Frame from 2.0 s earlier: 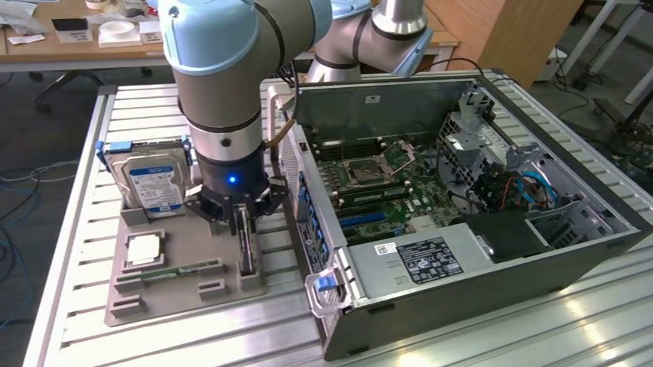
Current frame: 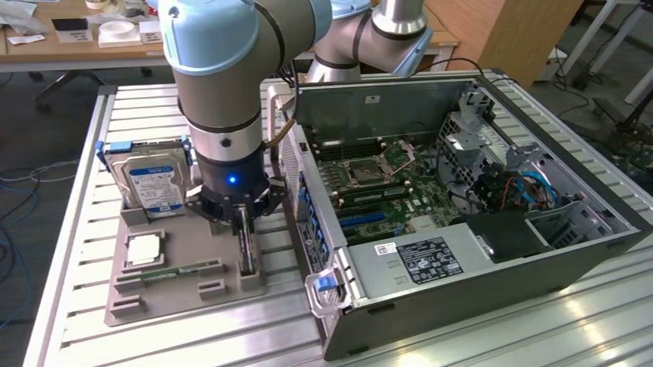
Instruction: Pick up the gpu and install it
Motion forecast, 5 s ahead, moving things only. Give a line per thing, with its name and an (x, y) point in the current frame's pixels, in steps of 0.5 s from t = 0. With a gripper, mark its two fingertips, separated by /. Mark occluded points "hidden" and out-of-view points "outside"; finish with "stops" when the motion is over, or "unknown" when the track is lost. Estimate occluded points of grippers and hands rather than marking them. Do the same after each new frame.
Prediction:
graphics card: (245, 236) (245, 235) (245, 235) (245, 234) (245, 234) (245, 234) (244, 229) (243, 222) (242, 214) (241, 204) (239, 192)
gripper: (253, 228)/(236, 230) (250, 229)/(239, 230) (250, 229)/(239, 230) (250, 229)/(239, 230) (250, 229)/(239, 230) (250, 228)/(239, 229) (249, 223)/(238, 224) (249, 215)/(237, 217) (248, 207)/(235, 208) (247, 196)/(234, 198) (246, 185)/(232, 186)

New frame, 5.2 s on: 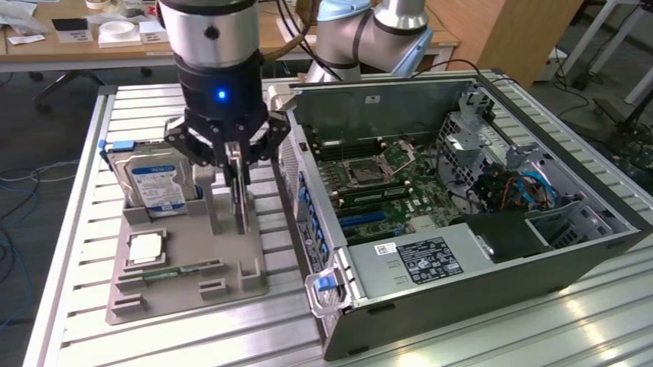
graphics card: (239, 188) (238, 177) (237, 166) (235, 155) (235, 147) (234, 142) (234, 137) (234, 136) (241, 134) (253, 132) (269, 130)
gripper: (245, 180)/(232, 182) (244, 170)/(230, 171) (244, 159)/(229, 161) (243, 150)/(228, 151) (242, 143)/(227, 145) (242, 138)/(226, 140) (241, 132)/(226, 134) (241, 132)/(226, 134) (247, 132)/(231, 133) (258, 130)/(243, 131) (274, 128)/(259, 129)

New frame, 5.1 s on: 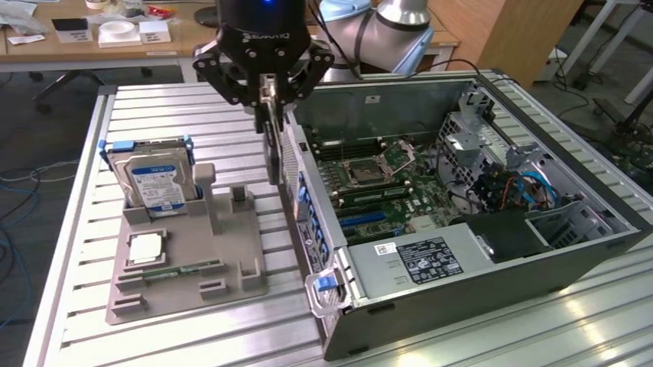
graphics card: (272, 129) (291, 128) (312, 126) (333, 124) (350, 123) (368, 122) (385, 120) (400, 119) (411, 118) (418, 117) (426, 116)
gripper: (277, 128)/(262, 129) (294, 126)/(280, 127) (312, 124)/(298, 125) (330, 122)/(317, 123) (348, 120)/(334, 121) (365, 118)/(352, 119) (381, 117)/(368, 118) (396, 115)/(384, 116) (412, 113)/(400, 114) (424, 112)/(413, 113) (425, 112)/(414, 113)

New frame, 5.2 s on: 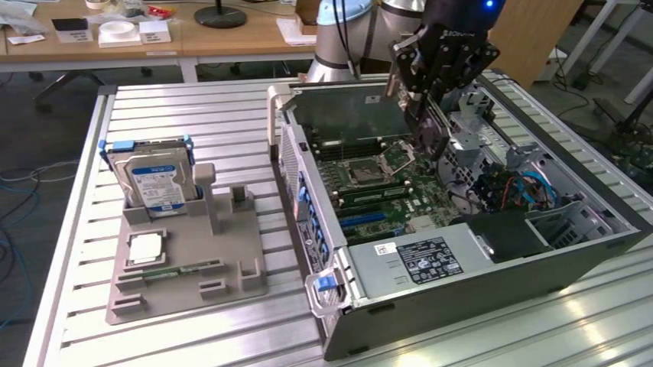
graphics card: (428, 115) (441, 113) (453, 111) (464, 109) (470, 108) (475, 107) (480, 107) (485, 106) (486, 106) (490, 105) (492, 105)
gripper: (427, 112)/(415, 113) (440, 110)/(429, 111) (454, 109)/(443, 110) (468, 108)/(457, 109) (473, 107)/(462, 108) (475, 107)/(465, 108) (482, 106)/(472, 107) (486, 106)/(475, 107) (488, 106)/(477, 107) stops

